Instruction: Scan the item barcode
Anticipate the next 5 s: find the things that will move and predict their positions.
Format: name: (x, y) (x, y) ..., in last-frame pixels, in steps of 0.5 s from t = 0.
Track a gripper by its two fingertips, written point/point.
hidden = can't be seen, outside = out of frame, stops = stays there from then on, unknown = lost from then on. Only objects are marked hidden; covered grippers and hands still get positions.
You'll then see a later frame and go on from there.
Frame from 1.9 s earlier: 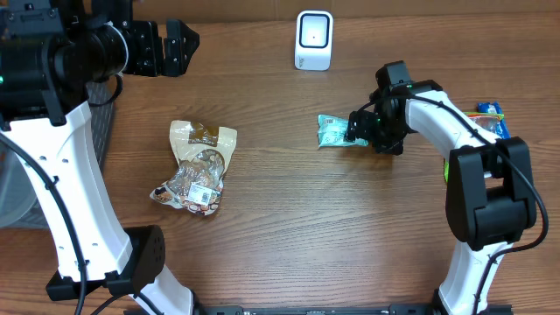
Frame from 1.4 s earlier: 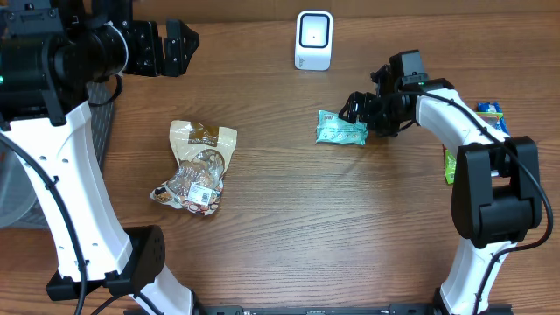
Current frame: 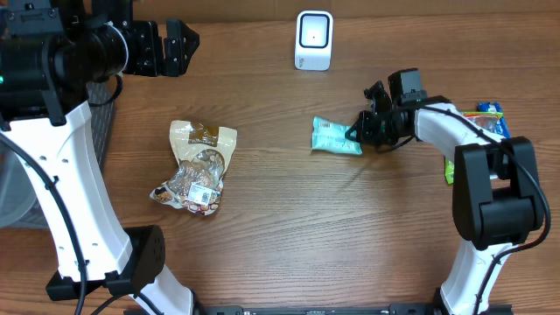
light teal packet: (337, 136) (328, 93) (335, 65) (342, 23) (338, 16) (331, 31) (335, 21) (333, 21) (335, 22) (329, 28) (314, 39)
robot's right gripper: (349, 137)/(350, 137) (338, 84)/(338, 84) (352, 63)/(352, 63) (353, 15)/(354, 15) (345, 14)/(345, 14) (336, 31)/(336, 30) (338, 27)/(338, 27) (334, 17)/(334, 17) (343, 20)/(343, 20) (340, 14)/(340, 14) (314, 40)/(314, 39)

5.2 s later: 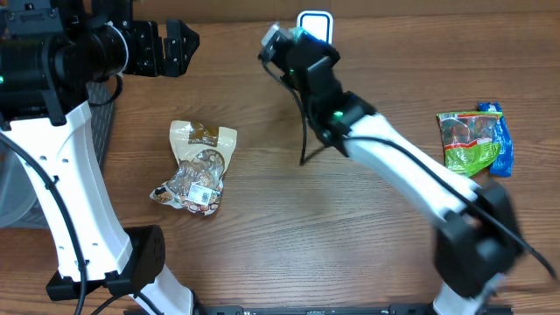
light teal packet: (308, 44) (364, 45) (484, 124) (477, 140) stops
robot's right gripper: (303, 39)/(303, 38) (414, 56)/(414, 56) (501, 129)/(501, 130) (495, 110)/(518, 146) (396, 54)/(425, 77) (238, 117)/(266, 121) (175, 148)/(201, 145) (185, 178)/(211, 176) (224, 156)/(250, 161) (200, 187)/(221, 187) (228, 185)/(228, 185)

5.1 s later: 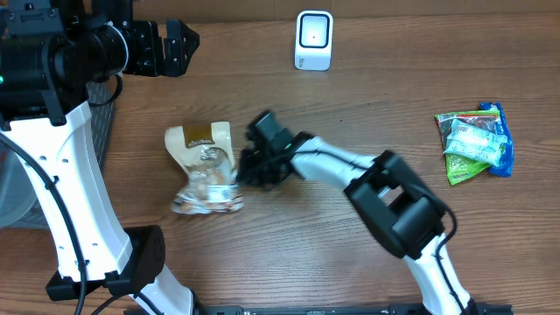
beige and brown snack pouch: (205, 169) (244, 164) (253, 163) (247, 162) (246, 160) (246, 160) (243, 163) (237, 171) (231, 179) (224, 184) (220, 187)
robot's right gripper: (241, 180)/(241, 180) (288, 162)/(294, 164) (259, 169)/(287, 173) (244, 201)/(271, 203) (266, 163)/(293, 166) (267, 131)/(297, 118) (252, 119)/(279, 100) (258, 145)/(271, 143) (285, 157)/(305, 159) (242, 164)/(268, 150) (258, 166)/(258, 166)

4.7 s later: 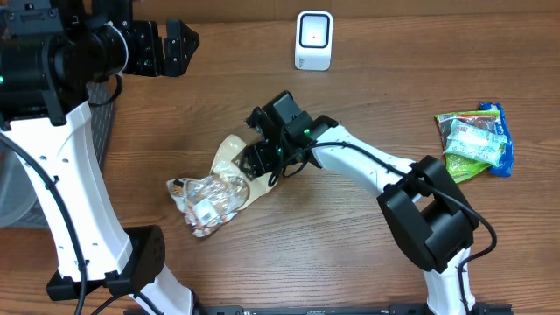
beige and brown snack pouch: (221, 186) (219, 188) (213, 181) (245, 157) (260, 143) (249, 142) (252, 138) (281, 109) (314, 68) (333, 44) (352, 21)
robot's right gripper: (242, 168)/(260, 162) (245, 159)/(259, 156) (246, 169)/(246, 169) (304, 143)/(304, 143) (276, 130)/(309, 137) (254, 138)/(282, 147) (268, 148)/(269, 148) (308, 104)/(308, 104) (343, 74)/(343, 74) (355, 29)/(355, 29) (359, 18)/(359, 18)

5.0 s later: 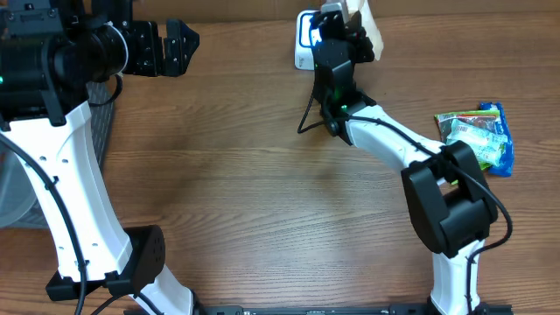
beige and brown snack pouch: (352, 21) (345, 20) (336, 22) (329, 25) (327, 27) (328, 22) (339, 16) (340, 19) (328, 27) (322, 31) (319, 33)
robot's right gripper: (359, 18)/(359, 18) (350, 16)/(350, 16) (342, 15)/(342, 15) (336, 25)/(336, 25) (337, 32)/(337, 32) (333, 21)/(333, 21) (343, 12)/(343, 12) (341, 19)/(341, 19) (334, 27)/(334, 27) (328, 38)/(328, 38) (327, 39)/(327, 39)

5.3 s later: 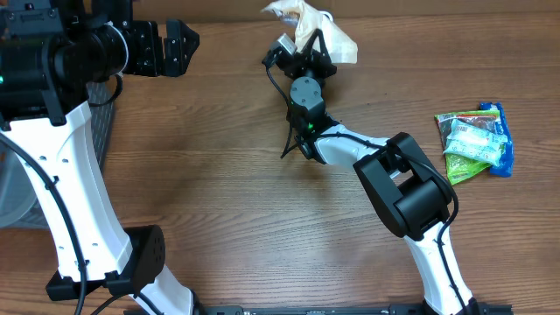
beige and brown snack pouch: (315, 31) (350, 16) (424, 27) (501, 75) (544, 146) (545, 167) stops
robot's right gripper: (321, 32)/(321, 32) (350, 11)/(350, 11) (422, 31)/(422, 31) (557, 114)/(557, 114) (544, 151)/(547, 159) (529, 118)/(543, 140) (431, 123)/(472, 137) (425, 128)/(468, 140) (467, 97)/(526, 104) (423, 169)/(474, 167) (411, 179)/(459, 173)

